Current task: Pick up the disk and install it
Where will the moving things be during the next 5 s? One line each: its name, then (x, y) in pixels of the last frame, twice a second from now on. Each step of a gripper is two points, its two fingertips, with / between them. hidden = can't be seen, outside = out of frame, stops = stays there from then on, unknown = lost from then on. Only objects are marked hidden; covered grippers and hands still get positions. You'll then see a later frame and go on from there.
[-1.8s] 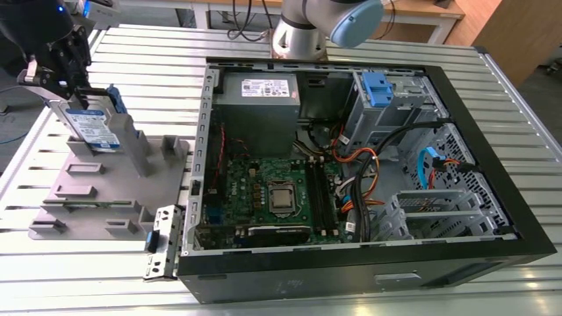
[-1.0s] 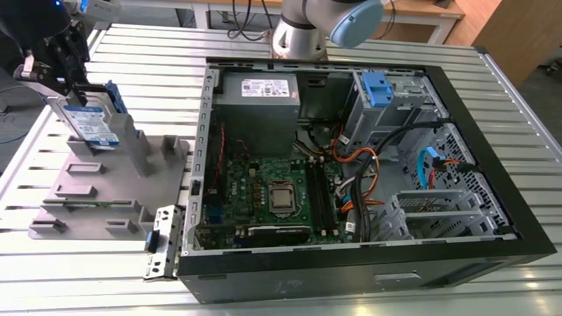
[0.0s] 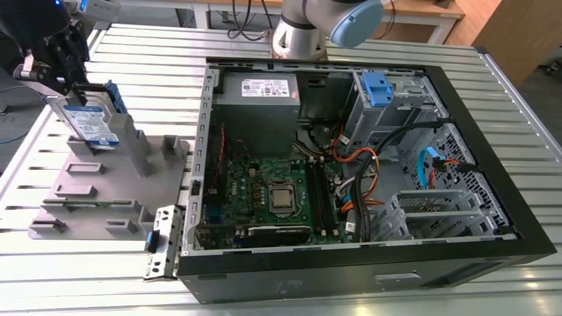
hard disk in blue caddy: (91, 118) (89, 116) (87, 112) (85, 107) (82, 102) (80, 99) stops
gripper: (89, 97)/(83, 108) (88, 96)/(82, 106) (85, 91)/(79, 102) (82, 85)/(75, 96) (79, 80)/(72, 91) (75, 75)/(68, 85) stops

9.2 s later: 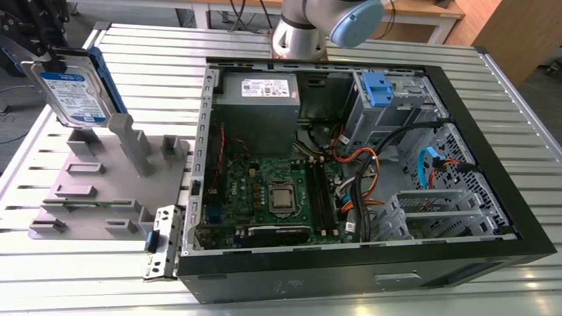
gripper: (70, 64)/(62, 75) (69, 64)/(62, 75) (69, 63)/(61, 74) (69, 63)/(61, 74) (67, 61)/(59, 72) (67, 59)/(58, 70) (65, 58)/(57, 69) stops

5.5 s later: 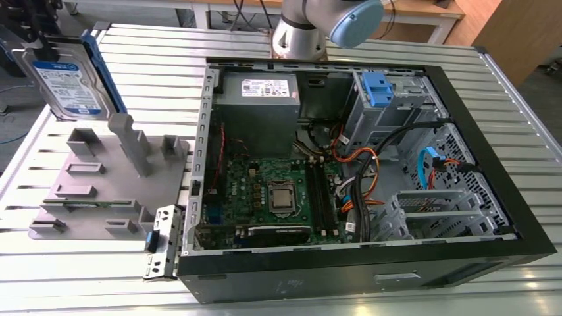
hard disk in blue caddy: (69, 80) (68, 78) (67, 77) (67, 76) (66, 75) (65, 74) (65, 73) (64, 71) stops
gripper: (63, 53)/(55, 64) (62, 52)/(54, 63) (61, 51)/(53, 61) (60, 49)/(52, 60) (60, 48)/(51, 59) (59, 47)/(50, 58) (58, 45)/(49, 56) (57, 44)/(48, 55) (56, 42)/(47, 53) stops

